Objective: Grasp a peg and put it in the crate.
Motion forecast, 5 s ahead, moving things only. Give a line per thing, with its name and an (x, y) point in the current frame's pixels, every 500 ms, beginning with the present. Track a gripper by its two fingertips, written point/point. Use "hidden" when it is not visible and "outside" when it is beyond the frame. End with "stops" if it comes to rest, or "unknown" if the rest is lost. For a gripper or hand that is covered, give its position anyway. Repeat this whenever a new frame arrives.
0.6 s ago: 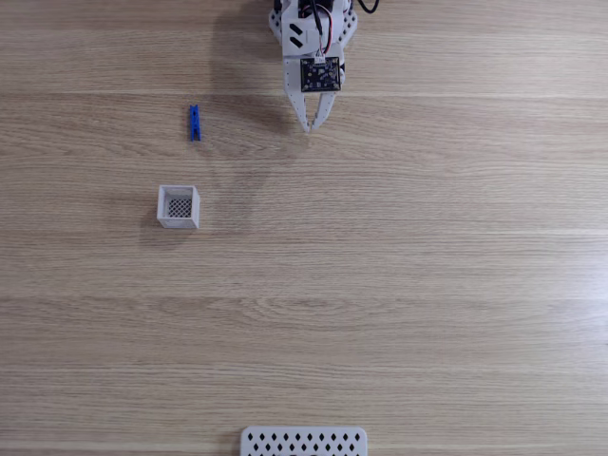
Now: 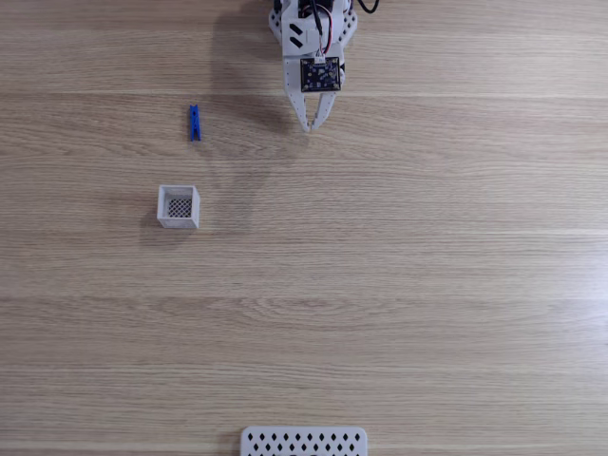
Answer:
blue clothes peg: (195, 123) (195, 123) (195, 123) hidden hidden (195, 123) (198, 123) (195, 134) (176, 160) (158, 185) (169, 193)
gripper: (309, 130)/(310, 130) (309, 130)/(310, 130) (307, 128)/(307, 128) (250, 120)/(250, 120) (182, 118)/(204, 122) (186, 120)/(211, 123) (191, 122)/(215, 126) (193, 123)/(208, 125) (157, 162)/(162, 163) (129, 188)/(133, 191) (168, 192)/(171, 195)

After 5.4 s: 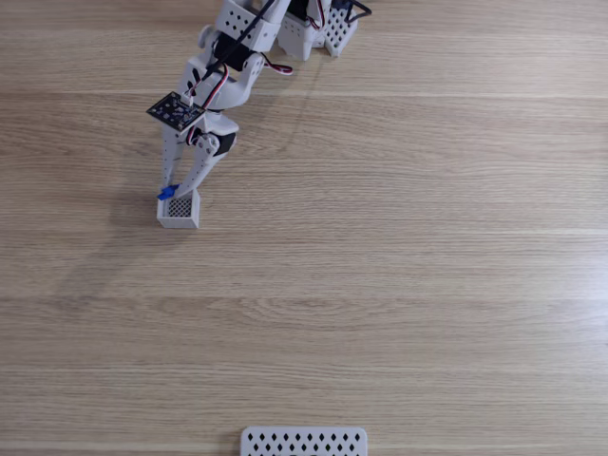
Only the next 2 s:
blue clothes peg: (168, 192) (164, 197) (176, 205) stops
gripper: (168, 193)/(172, 195) (163, 199)/(167, 201) (166, 202)/(178, 210) (183, 188)/(183, 188) (292, 112)/(292, 112)

